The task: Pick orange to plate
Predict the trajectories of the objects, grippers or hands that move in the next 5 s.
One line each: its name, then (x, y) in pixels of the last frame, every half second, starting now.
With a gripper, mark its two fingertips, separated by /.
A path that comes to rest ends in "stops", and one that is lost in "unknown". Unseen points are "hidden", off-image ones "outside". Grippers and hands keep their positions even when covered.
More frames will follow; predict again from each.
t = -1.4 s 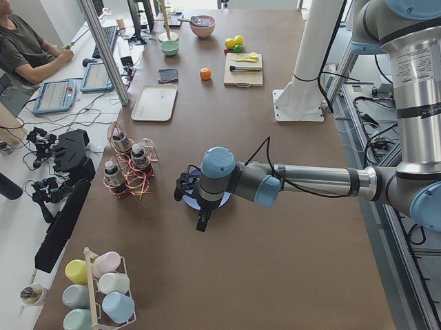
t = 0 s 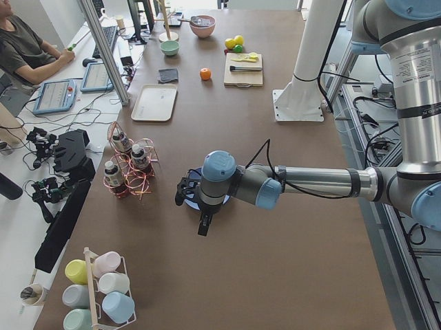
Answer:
blue plate: (207, 188) (207, 188) (207, 188) (207, 188) (207, 188) (207, 188) (206, 187) (205, 179) (201, 148) (207, 110) (221, 100)
robot's left gripper: (202, 232)/(209, 209) (201, 231)/(207, 208) (202, 230)/(208, 208) (202, 226)/(207, 204) (192, 225)/(196, 204) (195, 219)/(198, 202) (198, 213)/(200, 204) (199, 203)/(199, 201) (199, 163)/(199, 162) (210, 125)/(210, 124) (228, 112)/(227, 111)
robot's right gripper: (223, 6)/(220, 1) (222, 8)/(219, 4) (219, 11)/(217, 6) (219, 12)/(217, 8) (220, 15)/(216, 11) (219, 16)/(216, 12) (220, 16)/(216, 12) (216, 16)/(213, 12) (205, 26)/(204, 22) (203, 48)/(203, 43) (203, 64)/(204, 57)

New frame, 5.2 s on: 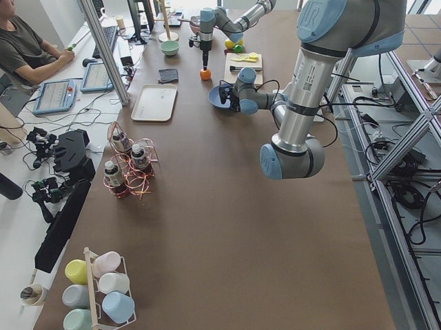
orange: (205, 74) (205, 74) (205, 74) (204, 75) hidden (233, 97) stops
robot's left gripper: (231, 110)/(231, 109) (233, 110)/(232, 109) (233, 113)/(231, 107) (226, 117)/(224, 106) (212, 131)/(211, 118) (208, 134)/(208, 121) (208, 135)/(208, 121) (202, 146)/(203, 133) (178, 190)/(184, 173) (176, 238)/(185, 215) (177, 244)/(186, 221)
robot's right gripper: (203, 69)/(203, 62) (204, 75)/(204, 67) (204, 76)/(204, 69) (203, 77)/(203, 71) (216, 88)/(218, 83) (229, 98)/(229, 92) (231, 99)/(231, 93) (217, 77)/(218, 70) (206, 36)/(204, 30) (212, 12)/(209, 7) (215, 6)/(212, 1)

